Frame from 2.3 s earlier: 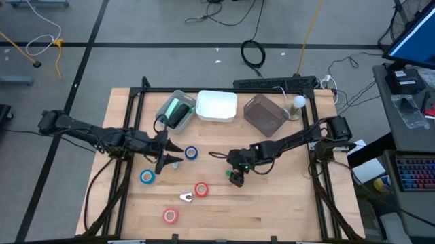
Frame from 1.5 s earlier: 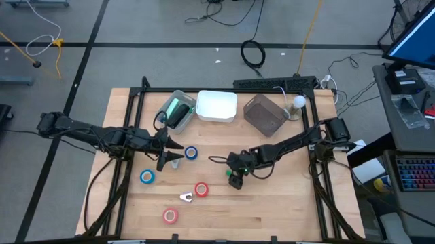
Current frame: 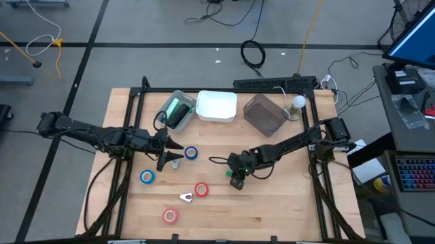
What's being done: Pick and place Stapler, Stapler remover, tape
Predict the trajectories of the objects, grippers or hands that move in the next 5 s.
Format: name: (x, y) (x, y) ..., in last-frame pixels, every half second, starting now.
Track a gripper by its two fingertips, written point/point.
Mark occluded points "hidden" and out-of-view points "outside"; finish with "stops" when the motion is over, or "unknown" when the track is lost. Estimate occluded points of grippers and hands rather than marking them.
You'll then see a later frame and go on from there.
small green stapler: (230, 174) (230, 174) (230, 174) (230, 174) (229, 173) (220, 165) (215, 157) (215, 161) (215, 161) (214, 158) (214, 157)
robot's left gripper: (184, 148)/(184, 156) (184, 148)/(184, 156) (184, 148)/(184, 156) (184, 148)/(184, 156) (184, 148)/(184, 155) (186, 146)/(185, 153) (197, 147)/(197, 154) (210, 152)/(210, 160) stops
robot's right gripper: (232, 177)/(233, 173) (231, 178)/(233, 172) (231, 177)/(233, 172) (230, 176)/(231, 174) (230, 177)/(231, 174) (221, 165)/(221, 163) (217, 158)/(217, 156) stops

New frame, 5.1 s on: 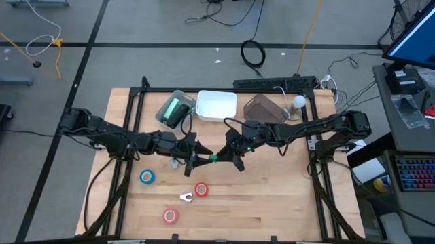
small green stapler: (214, 157) (214, 157) (214, 158) (203, 139) (190, 120) (186, 116) stops
robot's left gripper: (213, 153)/(213, 161) (213, 156)/(213, 159) (213, 156)/(212, 159) (205, 146)/(205, 149) (178, 109)/(181, 111) (181, 110)/(183, 112) (184, 115)/(187, 117) stops
robot's right gripper: (216, 159)/(216, 157) (216, 159)/(216, 157) (217, 160)/(217, 157) (223, 168)/(222, 163) (227, 169)/(226, 164) stops

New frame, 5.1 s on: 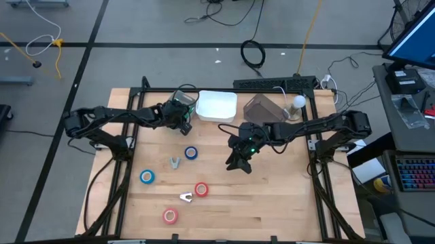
robot's left gripper: (184, 116)/(187, 119) (183, 114)/(189, 119) (184, 100)/(189, 106) (183, 137)/(183, 142) (177, 159)/(182, 163) (160, 165)/(168, 168) (147, 175)/(155, 179) (148, 180)/(155, 184) (148, 179)/(155, 183) stops
robot's right gripper: (227, 169)/(226, 164) (227, 169)/(226, 164) (227, 169)/(226, 164) (227, 169)/(226, 164) (226, 169)/(226, 164) (226, 162)/(226, 156) (241, 154)/(240, 147) (256, 152)/(254, 146) stops

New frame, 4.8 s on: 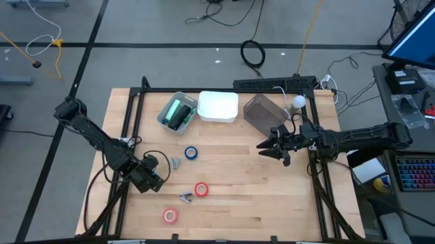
light blue tape roll: hidden hidden hidden hidden hidden (157, 178) (176, 162) (197, 148) (208, 144) stops
robot's left gripper: (152, 179)/(159, 183) (148, 175)/(155, 179) (149, 174)/(156, 179) (156, 177)/(163, 182) (158, 180)/(163, 184) (161, 182)/(162, 182) (180, 166)/(180, 166) (198, 146)/(197, 147) (209, 144)/(209, 144) stops
robot's right gripper: (258, 152)/(256, 147) (258, 152)/(256, 147) (258, 152)/(256, 147) (258, 152)/(256, 147) (258, 152)/(257, 147) (258, 152)/(257, 148) (257, 147)/(256, 142) (256, 143)/(254, 136) (232, 147)/(231, 138) (219, 142)/(219, 129) (212, 144)/(212, 132)

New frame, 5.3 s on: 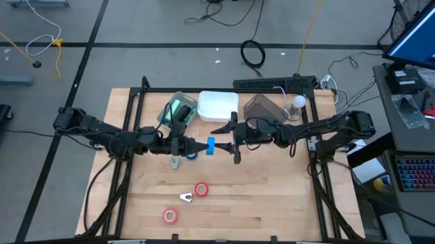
light blue tape roll: (210, 146) (210, 146) (212, 148) (221, 141) (241, 121) (259, 109) (269, 113) (271, 116) (272, 119) stops
robot's left gripper: (209, 146)/(209, 146) (209, 146)/(209, 146) (209, 151)/(207, 152) (211, 153)/(209, 154) (211, 150)/(211, 151) (210, 150)/(209, 154) (203, 137)/(203, 141) (202, 125)/(202, 130) (201, 121)/(202, 125) stops
robot's right gripper: (212, 143)/(211, 133) (211, 140)/(211, 137) (212, 141)/(212, 140) (216, 140)/(216, 138) (246, 115)/(246, 114) (261, 104)/(261, 103) (272, 110)/(272, 108) (276, 112)/(277, 111) (276, 117)/(277, 116) (274, 117)/(275, 114) (272, 108)/(273, 103)

